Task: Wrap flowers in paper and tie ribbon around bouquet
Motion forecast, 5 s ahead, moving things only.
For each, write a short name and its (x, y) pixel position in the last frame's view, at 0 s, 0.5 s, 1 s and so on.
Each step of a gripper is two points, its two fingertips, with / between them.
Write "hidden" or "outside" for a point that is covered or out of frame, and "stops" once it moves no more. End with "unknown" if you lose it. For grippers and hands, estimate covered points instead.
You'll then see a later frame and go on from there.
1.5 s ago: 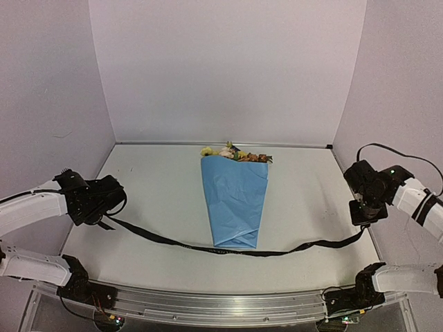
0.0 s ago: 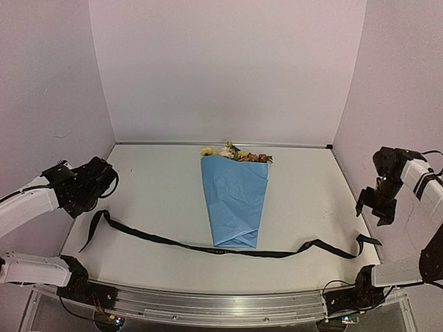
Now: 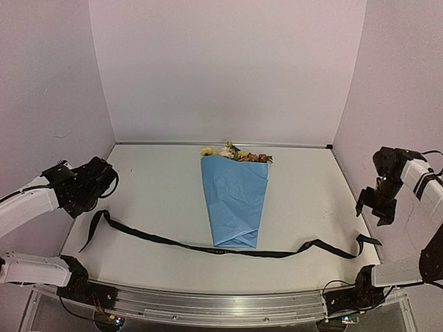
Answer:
bouquet in blue paper: (235, 196) (235, 196) (235, 196) (235, 196) (235, 195) (235, 196) (234, 201) (234, 211) (235, 215) stops
robot's left gripper: (72, 202)/(94, 182) (131, 192)/(153, 181) (185, 215)/(202, 210) (201, 232)/(214, 227) (210, 232)/(219, 229) (216, 231)/(220, 229) (213, 236)/(218, 233) (211, 250)/(216, 247) (187, 239)/(200, 232) (121, 238)/(135, 225) (109, 231)/(119, 220)
robot's right gripper: (358, 215)/(378, 224) (305, 211)/(326, 221) (259, 222)/(278, 230) (250, 225)/(263, 231) (252, 230)/(253, 231) (254, 228)/(254, 228) (251, 234)/(251, 234) (254, 249)/(255, 249) (258, 246)/(275, 251) (287, 239)/(314, 242) (305, 241)/(332, 246)

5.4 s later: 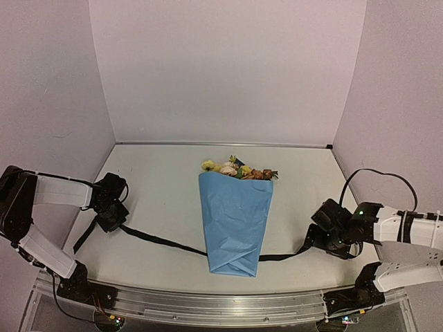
black printed ribbon: (228, 255) (228, 255) (229, 248) (230, 242) (230, 235) (257, 235) (271, 234) (271, 234) (270, 234) stops
robot's left gripper: (117, 225)/(120, 222) (119, 220)/(119, 220) (119, 218)/(119, 218) (121, 212)/(121, 212) (124, 200)/(124, 199) (182, 162)/(182, 162) (267, 239)/(267, 239) (268, 237)/(268, 237) (267, 226)/(273, 247) (208, 190)/(225, 200) (183, 198)/(200, 199)
robot's right gripper: (307, 241)/(333, 250) (307, 238)/(327, 248) (308, 240)/(316, 245) (314, 227)/(314, 227) (304, 211)/(304, 211) (296, 212)/(300, 214) (305, 219)/(320, 230) (288, 208)/(304, 221) (274, 202)/(289, 215) (244, 208)/(262, 208) (237, 222)/(253, 214)

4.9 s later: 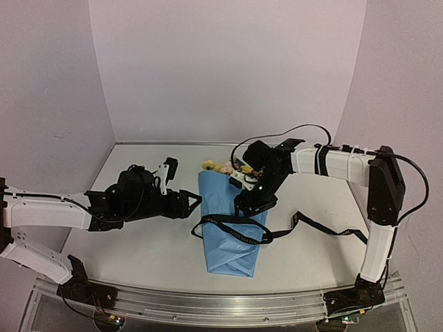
black printed ribbon: (267, 233) (267, 233) (267, 233) (276, 225) (289, 232) (287, 233) (287, 233) (287, 233) (288, 232) (287, 232) (279, 233)
robot's left gripper: (183, 197)/(201, 200) (185, 202)/(201, 203) (190, 210)/(205, 212) (204, 215)/(215, 219) (211, 220)/(220, 224) (211, 218)/(220, 222) (210, 218)/(219, 221) (209, 217)/(218, 221) (203, 218)/(212, 222) (200, 227)/(209, 233) (208, 225)/(219, 234)
robot's right gripper: (237, 220)/(253, 213) (239, 222)/(251, 215) (249, 218)/(249, 218) (304, 195)/(304, 195) (349, 221)/(349, 221) (337, 232)/(355, 236) (332, 237)/(349, 251) (343, 225)/(355, 244) (346, 223)/(354, 238) (346, 215)/(346, 216) (304, 173)/(305, 173)

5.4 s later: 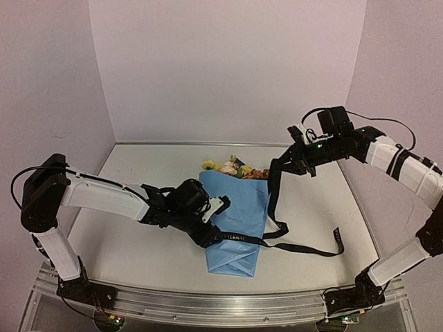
black printed ribbon: (273, 234) (270, 234) (261, 231) (260, 233) (259, 235) (258, 235) stops
robot's left gripper: (211, 230)/(221, 241) (215, 234)/(216, 234) (214, 214)/(214, 214) (213, 208)/(213, 208) (214, 203)/(215, 204) (218, 215)/(218, 215) (215, 222)/(216, 222) (215, 225)/(217, 227) (210, 216)/(220, 221) (212, 222)/(219, 224) (176, 208)/(184, 207)
robot's right gripper: (274, 167)/(274, 167) (263, 169)/(263, 169) (242, 164)/(242, 164) (221, 204)/(221, 204) (232, 230)/(232, 230) (239, 227)/(239, 227) (251, 219)/(251, 219) (237, 229)/(238, 229) (233, 229)/(244, 227) (240, 225)/(254, 222) (239, 223)/(254, 219)

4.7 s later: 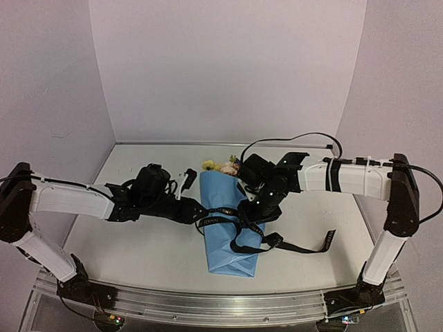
robot's left gripper: (199, 211)/(207, 213) (175, 222)/(183, 220) (191, 216)/(201, 215) (195, 216)/(204, 216) (204, 220)/(212, 222) (206, 220)/(209, 221) (205, 217)/(206, 217) (201, 207)/(201, 207) (197, 208)/(203, 209) (194, 216)/(202, 217) (199, 224)/(207, 227)
robot's right gripper: (241, 226)/(256, 222) (240, 224)/(255, 220) (240, 225)/(255, 220) (240, 225)/(255, 220) (240, 225)/(256, 220) (243, 227)/(259, 222) (262, 226)/(279, 221) (285, 231)/(305, 228) (293, 236)/(315, 234) stops

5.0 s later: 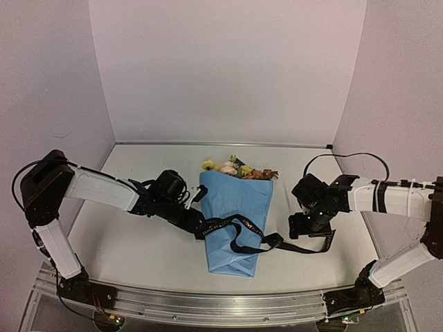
robot's left gripper: (200, 225)/(208, 228) (203, 219)/(211, 222) (206, 218)/(206, 219) (202, 215)/(212, 219) (205, 212)/(215, 218) (211, 215)/(211, 215) (205, 203)/(205, 203) (200, 204)/(209, 209) (200, 207)/(206, 219) (208, 208)/(211, 218) (209, 211)/(209, 211)
robot's right gripper: (291, 235)/(312, 234) (292, 237)/(314, 236) (298, 235)/(320, 234) (307, 236)/(331, 236) (309, 240)/(333, 244) (310, 243)/(329, 248) (319, 242)/(321, 243) stops

